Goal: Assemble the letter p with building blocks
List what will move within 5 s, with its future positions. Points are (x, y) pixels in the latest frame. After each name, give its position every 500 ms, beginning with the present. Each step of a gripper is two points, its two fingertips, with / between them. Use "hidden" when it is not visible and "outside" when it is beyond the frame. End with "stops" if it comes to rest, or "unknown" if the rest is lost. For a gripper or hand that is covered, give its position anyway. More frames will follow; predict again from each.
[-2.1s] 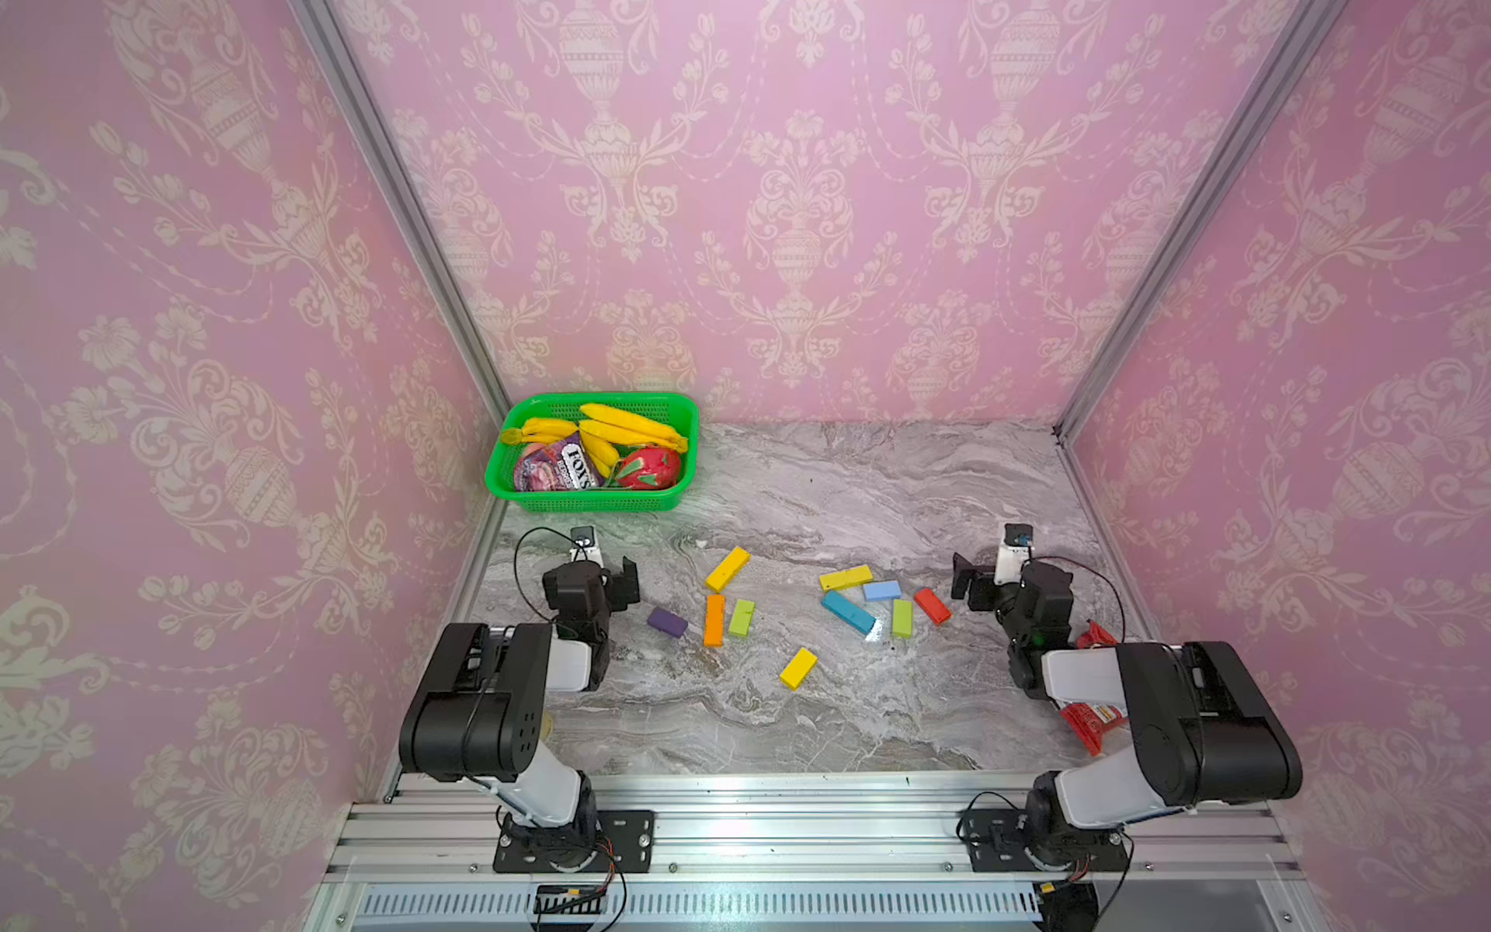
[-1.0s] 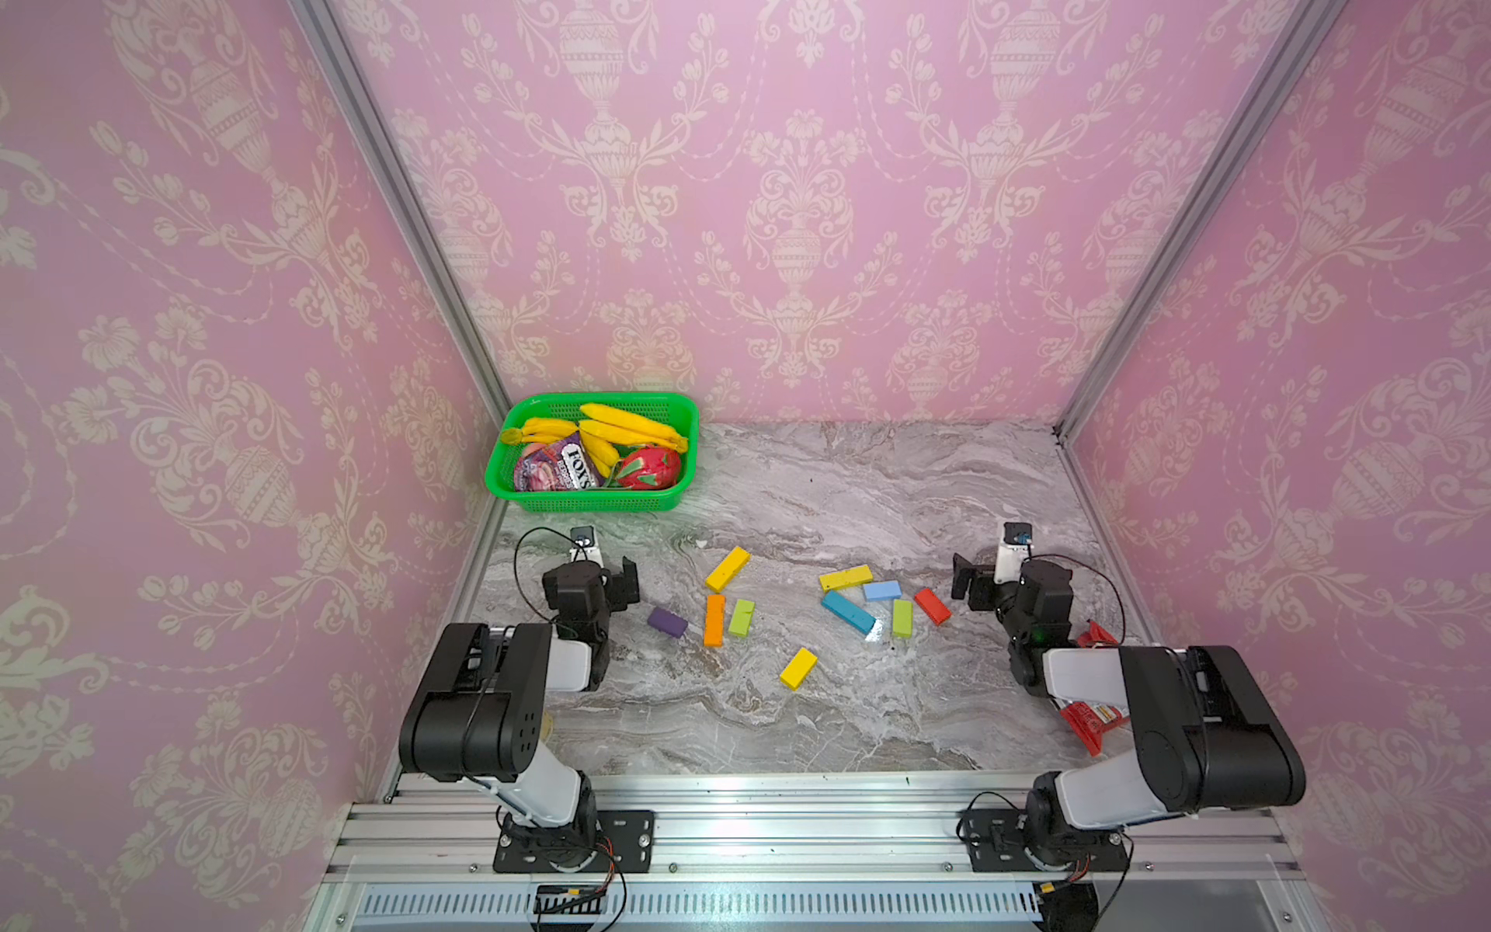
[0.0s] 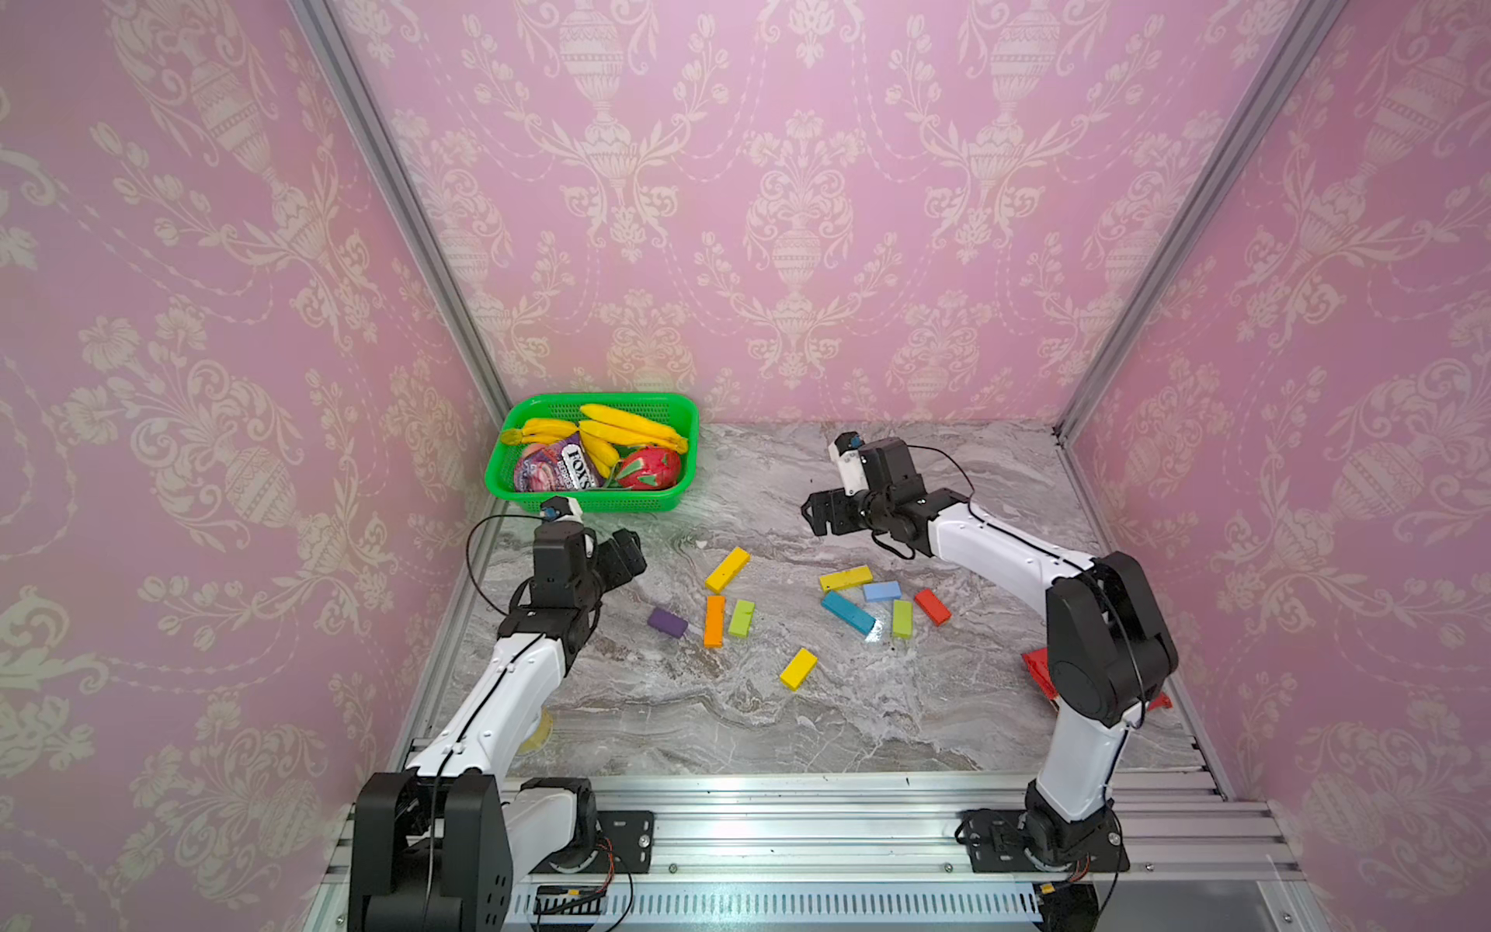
robot's left gripper: (594, 557)/(637, 537) (651, 575)/(676, 557) (695, 578)/(703, 571) (711, 580)/(712, 580) (710, 590)/(710, 590) (711, 581)/(711, 581) (699, 575)/(699, 575) (684, 568)/(685, 567) (672, 565)/(687, 559) (653, 585)/(670, 576) (645, 591)/(662, 581)
robot's right gripper: (804, 509)/(848, 500) (756, 523)/(788, 518) (744, 535)/(757, 534) (748, 541)/(750, 541) (747, 547)/(749, 547) (751, 550)/(754, 550) (754, 568)/(756, 568) (754, 573)/(767, 573) (758, 595)/(794, 590) (731, 615)/(769, 606) (737, 614)/(770, 608)

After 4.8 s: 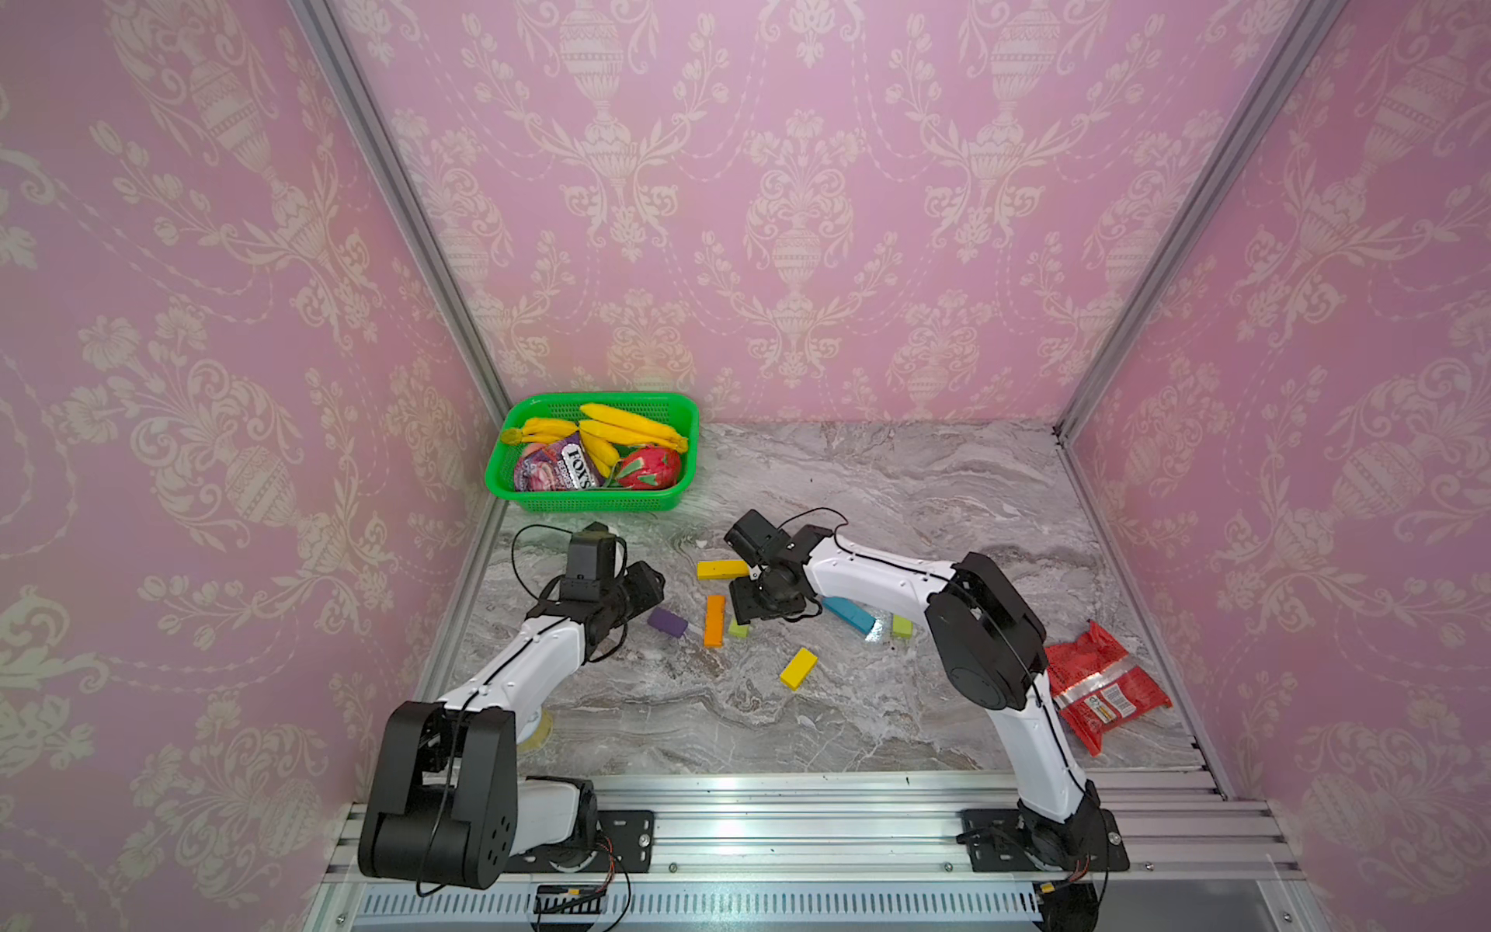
robot's left gripper: (646, 589)/(663, 580) (645, 594)/(662, 584) (644, 594)/(662, 584) (644, 594)/(662, 584) (644, 594)/(662, 584) (647, 596)/(664, 586) (647, 596)/(664, 587) (648, 596)/(665, 587) (687, 607)/(701, 600) (708, 599)/(720, 594) (715, 590)/(723, 587)
robot's right gripper: (737, 614)/(771, 607) (724, 615)/(756, 609) (732, 618)/(758, 614) (739, 610)/(756, 608) (734, 597)/(751, 595) (736, 596)/(753, 593) (735, 592)/(752, 590) (729, 589)/(754, 587) (762, 576)/(788, 576) (772, 575)/(793, 576) (774, 574)/(795, 575)

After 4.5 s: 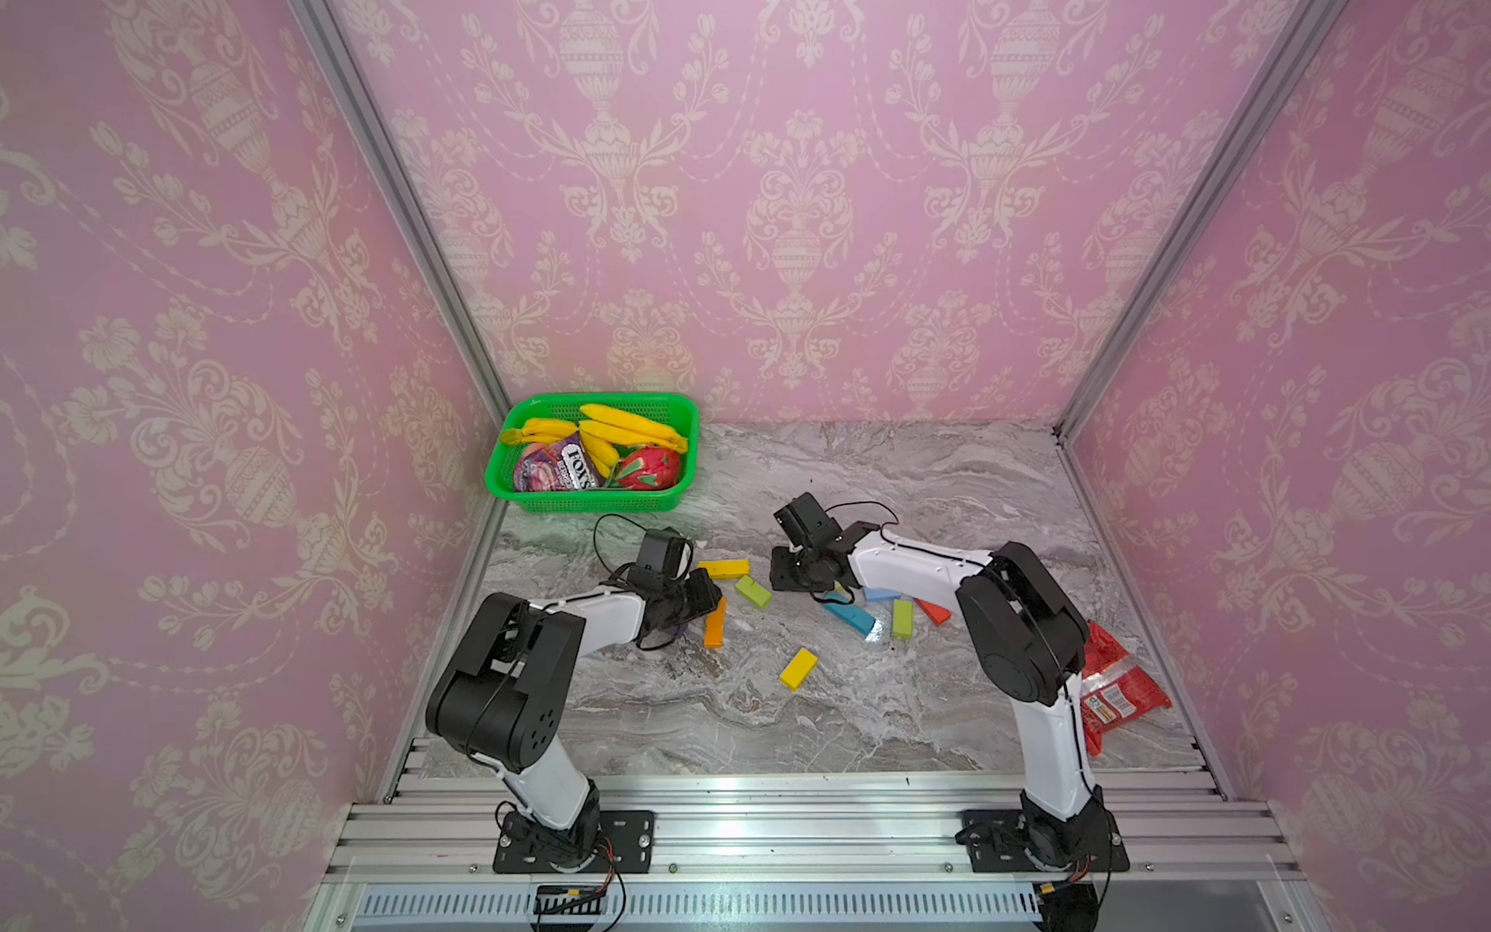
orange block: (715, 622) (710, 645) (704, 667) (699, 690) stops
robot's left gripper: (708, 599)/(720, 594) (715, 590)/(723, 587) (728, 607)/(733, 606) (713, 656)/(718, 655) (731, 626)/(732, 626) (737, 606)/(737, 606) stops
robot's right gripper: (772, 575)/(793, 576) (774, 574)/(795, 575) (776, 578)/(797, 579) (775, 579)/(796, 580) (777, 582)/(786, 583) (770, 591)/(774, 591) (761, 593)/(764, 594) stops

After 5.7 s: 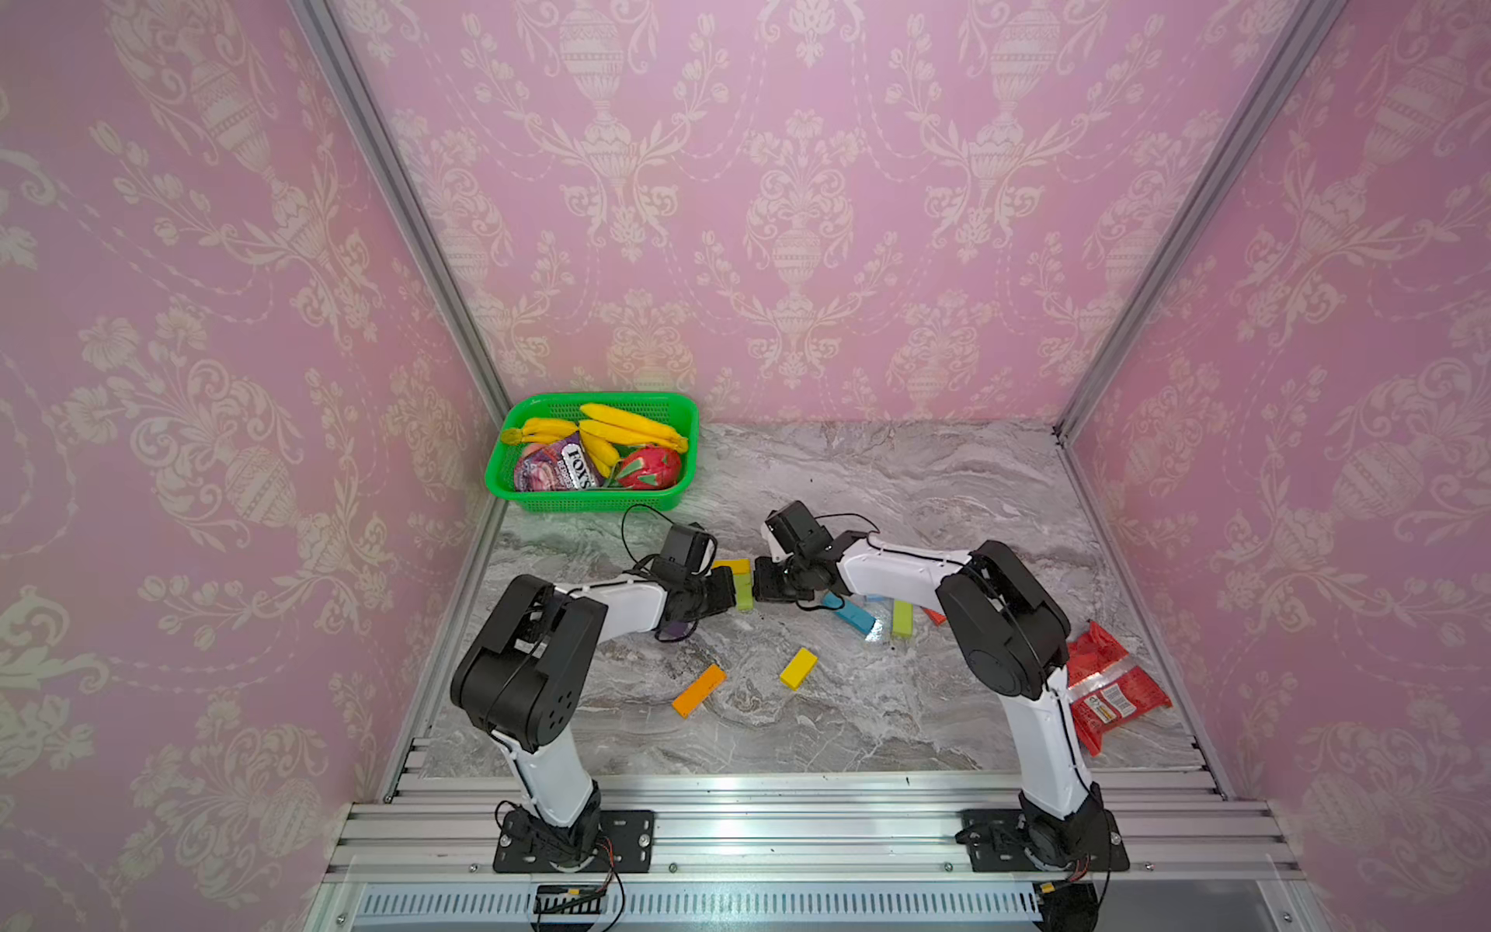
purple block: (666, 622) (666, 622) (666, 622) (666, 622) (666, 622) (666, 622) (669, 620) (676, 613) (676, 613) (692, 610) (700, 604)
robot's left gripper: (732, 596)/(732, 596) (728, 595)/(729, 595) (689, 567)/(693, 565) (666, 646)/(673, 642) (649, 645)/(653, 640) (642, 635)/(642, 634) (651, 623)/(651, 623) (671, 597)/(671, 597) (658, 617)/(658, 617) (681, 611)/(682, 610) (692, 602)/(692, 601)
robot's right gripper: (753, 591)/(757, 592) (753, 591)/(757, 592) (772, 593)/(782, 593) (759, 593)/(774, 591) (710, 578)/(719, 575) (698, 595)/(701, 594) (691, 603)/(694, 602) (693, 616)/(697, 615) (701, 618)/(704, 616) (703, 616)/(707, 615) (713, 610)/(718, 609)

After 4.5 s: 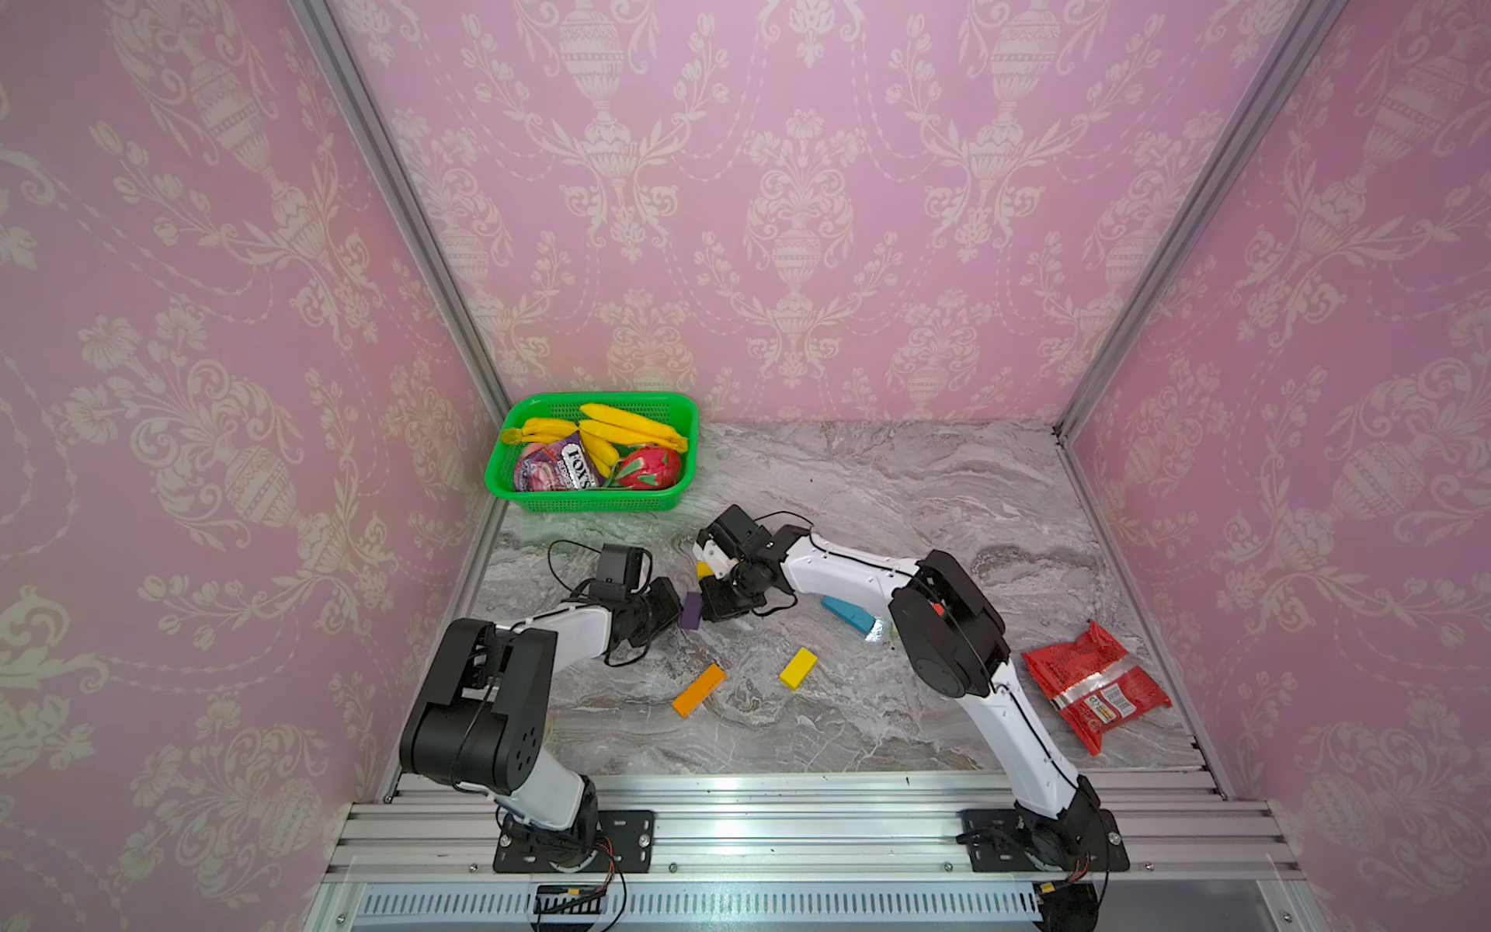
robot's right gripper: (703, 616)/(707, 615) (713, 610)/(718, 609) (719, 602)/(723, 601) stops

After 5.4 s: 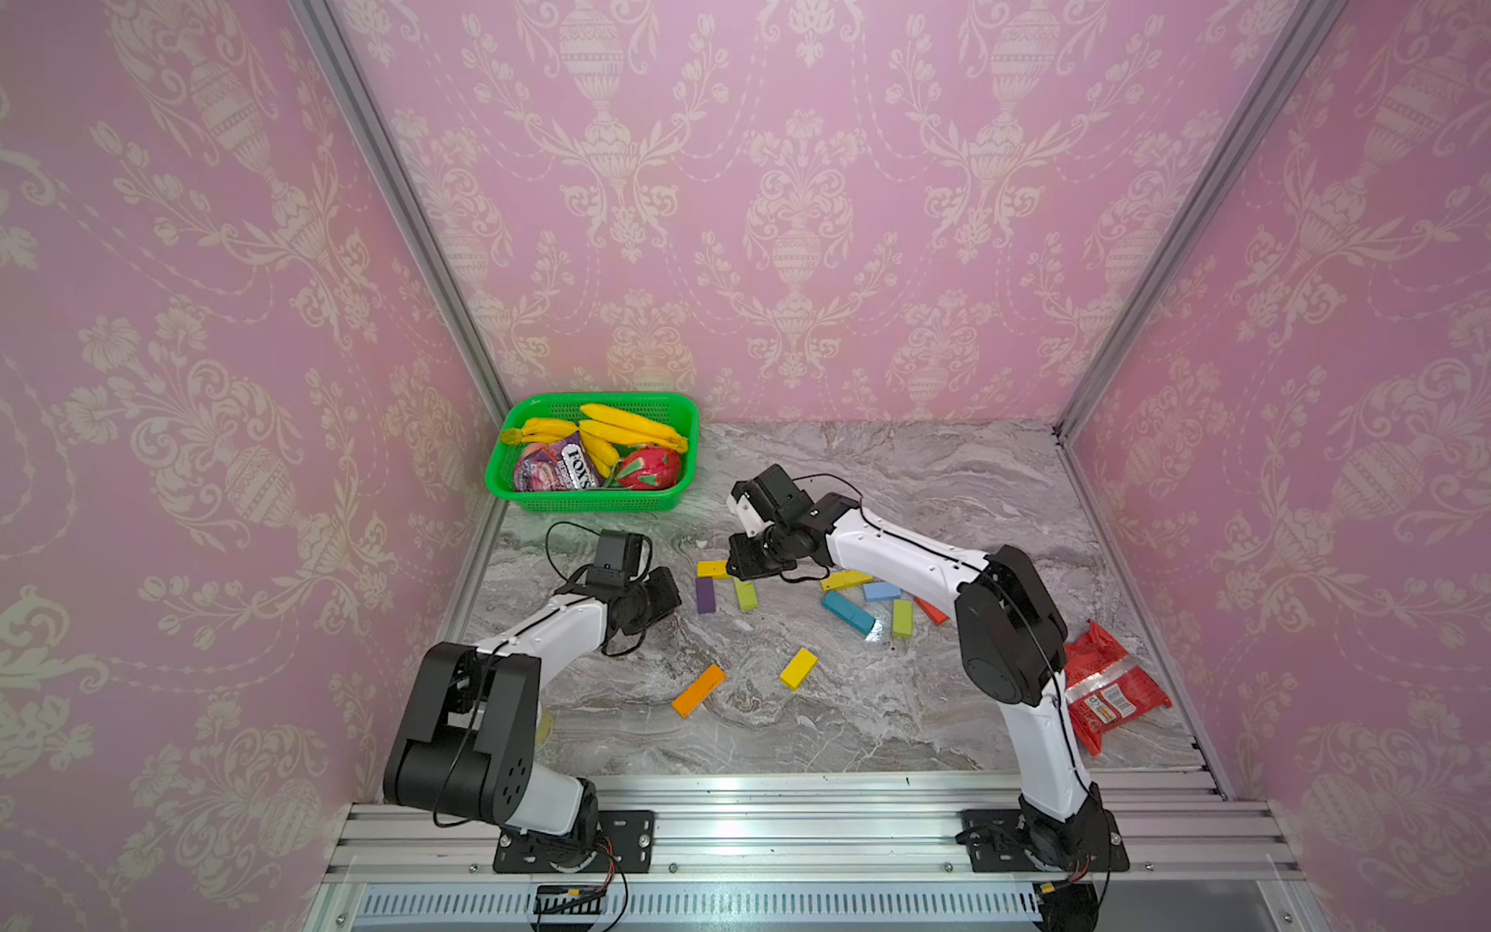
robot's right gripper: (729, 569)/(738, 567) (774, 590)/(783, 589) (768, 587)/(776, 587) (760, 595)/(769, 595) (758, 596)/(766, 596) (756, 596)/(764, 596) (764, 597)/(774, 596) (749, 596)/(759, 595) (768, 586)/(778, 585) stops

